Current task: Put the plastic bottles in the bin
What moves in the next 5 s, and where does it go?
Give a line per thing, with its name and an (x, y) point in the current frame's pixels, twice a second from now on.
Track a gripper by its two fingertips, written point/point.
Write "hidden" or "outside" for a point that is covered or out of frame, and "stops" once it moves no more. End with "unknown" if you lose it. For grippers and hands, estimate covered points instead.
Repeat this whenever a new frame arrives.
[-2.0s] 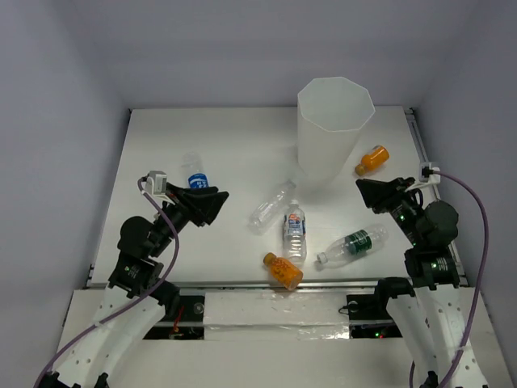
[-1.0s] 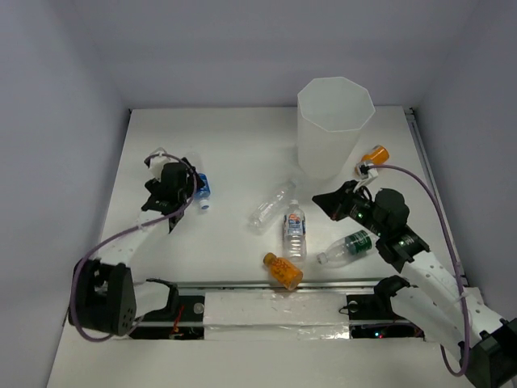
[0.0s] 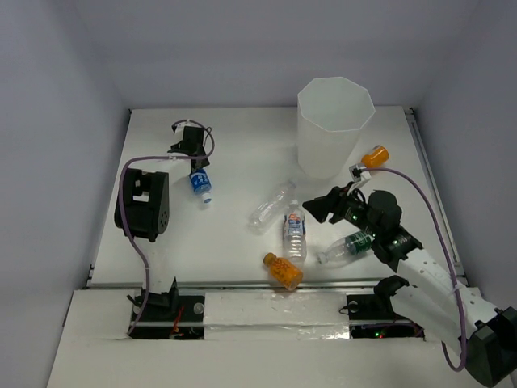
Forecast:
blue-label water bottle: (198, 175) (232, 112) (303, 47) (325, 76) (334, 117) (333, 133) (329, 128) (330, 129) (333, 133) stops
small orange bottle: (372, 160) (372, 160) (372, 160) (372, 160) (372, 160) (372, 160) (372, 160) (372, 161) (372, 164) (367, 171) (364, 176)
left gripper: (184, 167)/(208, 163) (220, 90)/(242, 98) (295, 26)/(315, 23) (315, 54)/(335, 55) (318, 53)/(350, 55) (279, 107)/(290, 111) (260, 207)/(275, 216) (262, 211)/(279, 222) (260, 213)/(284, 227) (268, 216)/(293, 234) (270, 213)/(296, 231)
right gripper: (303, 205)/(309, 209) (302, 205)/(308, 210) (306, 209)/(312, 213) (308, 212)/(313, 216) (312, 204)/(318, 209) (350, 180)/(355, 187) (381, 162)/(390, 174) (374, 150)/(393, 171) (372, 150)/(389, 171) (371, 153)/(389, 173) (376, 156)/(397, 174)

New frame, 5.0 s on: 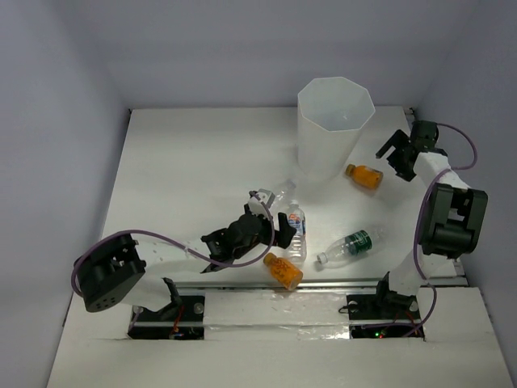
small orange bottle: (364, 176) (364, 176) (363, 177) (360, 176) (363, 175) (379, 170) (364, 97) (342, 88) hidden hidden hidden
left gripper: (270, 213)/(296, 231) (269, 212)/(296, 230) (269, 212)/(296, 230) (269, 212)/(296, 230) (268, 214)/(294, 232) (272, 212)/(297, 230) (254, 212)/(286, 221) (230, 211)/(269, 216) (238, 174)/(282, 180) (271, 173)/(302, 185) (279, 178)/(300, 187)
right gripper: (376, 156)/(397, 174) (367, 162)/(385, 175) (362, 169)/(381, 182) (357, 174)/(374, 186) (359, 177)/(374, 187) (372, 177)/(384, 187) (357, 112)/(368, 129) (339, 97)/(355, 111) (351, 94)/(359, 109) (332, 158)/(341, 174) (332, 166)/(342, 181)

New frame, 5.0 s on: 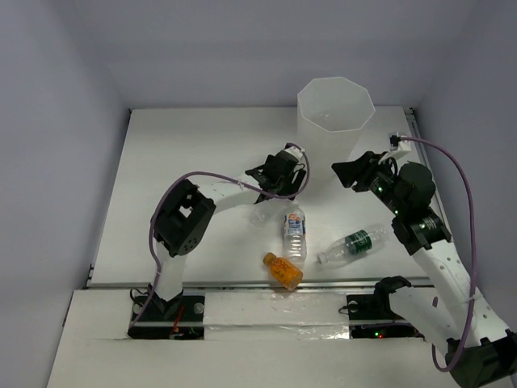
clear unlabelled bottle: (274, 201) (264, 195) (262, 148) (292, 88) (329, 77) (334, 94) (325, 129) (324, 135) stops
small orange bottle: (284, 271) (284, 271) (284, 271) (284, 271) (284, 271) (284, 271) (284, 271) (284, 271) (280, 272) (272, 271) (316, 173)
left gripper: (279, 178)/(301, 188) (264, 171)/(286, 177) (258, 119)/(280, 125) (287, 58)/(313, 64) (323, 51)/(347, 54) (326, 62)/(352, 66) (299, 85)/(332, 90) (253, 137)/(274, 140) (233, 185)/(250, 188) (223, 190)/(249, 199) (231, 196)/(248, 205)
right gripper: (332, 166)/(342, 181) (329, 173)/(339, 187) (321, 188)/(331, 201) (298, 218)/(307, 225) (291, 232)/(301, 239) (284, 238)/(294, 245) (278, 247)/(291, 256) (266, 268)/(285, 280) (266, 273)/(288, 278) (260, 279)/(281, 277) (305, 183)/(322, 198)

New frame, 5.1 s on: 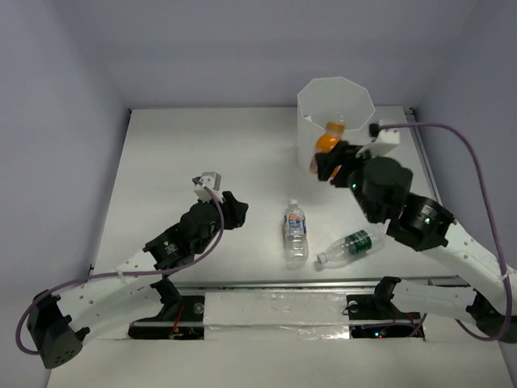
small orange bottle: (327, 150) (364, 80) (339, 99) (330, 132) (328, 133) (328, 133) (328, 133) hidden hidden hidden hidden
water bottle with blue, white and orange label: (296, 234) (296, 234) (296, 234) (295, 234) (294, 215) (308, 148) (337, 65) (341, 81) (332, 109) (334, 116) (333, 116)
left gripper: (233, 197)/(248, 205) (262, 211)/(282, 223) (263, 206)/(303, 215) (275, 206)/(311, 214) (282, 200)/(307, 207) (294, 134)/(321, 139) (325, 57)/(353, 59) (330, 63)/(358, 65) (321, 70)/(356, 74) (320, 114)/(349, 126) (347, 185)/(364, 211)
right gripper: (316, 160)/(332, 179) (343, 97)/(361, 105) (325, 102)/(350, 112) (331, 135)/(347, 143) (338, 165)/(351, 178) (346, 181)/(353, 196) (332, 202)/(339, 209) (329, 206)/(336, 213) (328, 208)/(335, 214) (359, 193)/(368, 199) (403, 177)/(420, 180)

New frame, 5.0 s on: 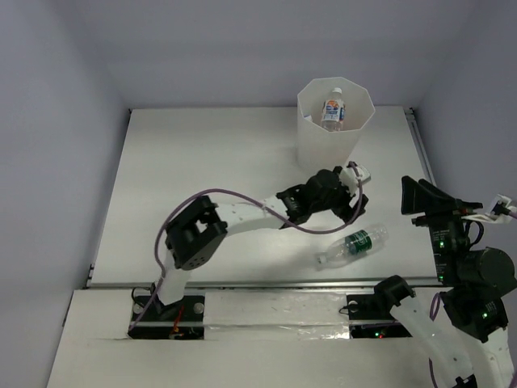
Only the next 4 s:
green-label water bottle: (353, 245) (352, 244) (349, 241) (330, 188) (320, 84) (322, 77) (321, 95) (319, 104) (318, 104)
left gripper: (347, 184)/(364, 211) (359, 213)/(379, 230) (360, 217)/(378, 233) (342, 159)/(361, 172) (314, 47)/(339, 57) (312, 47)/(334, 51) (312, 63)/(336, 71) (299, 43)/(332, 56) (247, 99)/(279, 107)
right gripper: (403, 177)/(420, 180) (396, 175)/(416, 179) (386, 175)/(407, 179) (385, 178)/(405, 180) (380, 182)/(398, 183) (359, 188)/(377, 187) (353, 188)/(372, 187) (359, 186)/(373, 186) (388, 185)/(400, 185)

